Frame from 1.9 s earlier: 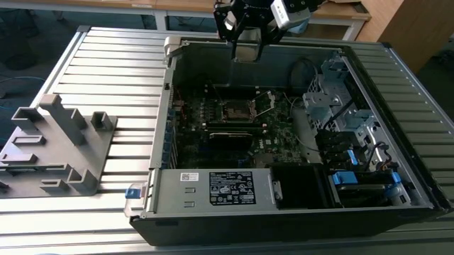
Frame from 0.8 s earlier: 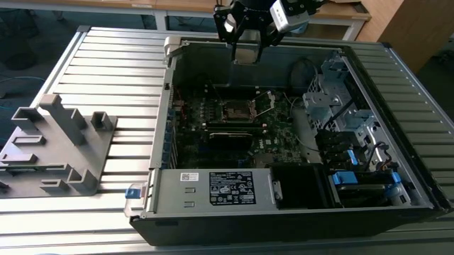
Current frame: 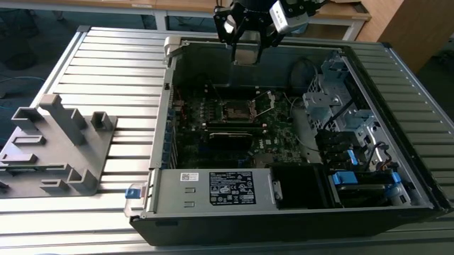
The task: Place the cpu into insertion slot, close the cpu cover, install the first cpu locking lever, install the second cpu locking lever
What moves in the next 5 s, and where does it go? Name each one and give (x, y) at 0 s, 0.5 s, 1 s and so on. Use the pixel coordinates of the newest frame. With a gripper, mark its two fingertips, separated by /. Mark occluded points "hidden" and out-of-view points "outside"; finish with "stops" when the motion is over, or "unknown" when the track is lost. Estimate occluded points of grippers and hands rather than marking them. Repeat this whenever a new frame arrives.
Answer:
silver CPU chip: (245, 57) (245, 60) (245, 62) (245, 62) (245, 62) (245, 64) stops
gripper: (255, 61)/(234, 60) (255, 64)/(234, 62) (254, 65)/(233, 64) (254, 66)/(233, 64) (254, 67)/(233, 65) (254, 68)/(233, 66) stops

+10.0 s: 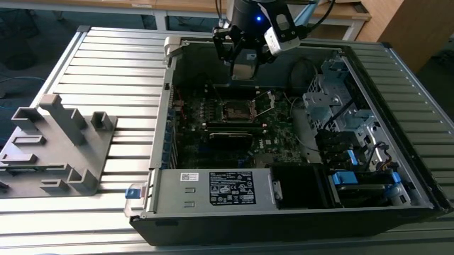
silver CPU chip: (243, 72) (243, 73) (243, 75) (242, 76) (242, 77) (242, 78) (241, 81) (241, 83) (240, 86) stops
gripper: (252, 76)/(232, 75) (252, 78)/(232, 76) (252, 79)/(232, 77) (251, 81)/(232, 79) (251, 81)/(232, 80) (251, 82)/(232, 81) (251, 84)/(231, 83) (250, 86)/(231, 85) (250, 89)/(231, 88) (249, 92)/(230, 91) (249, 94)/(230, 93)

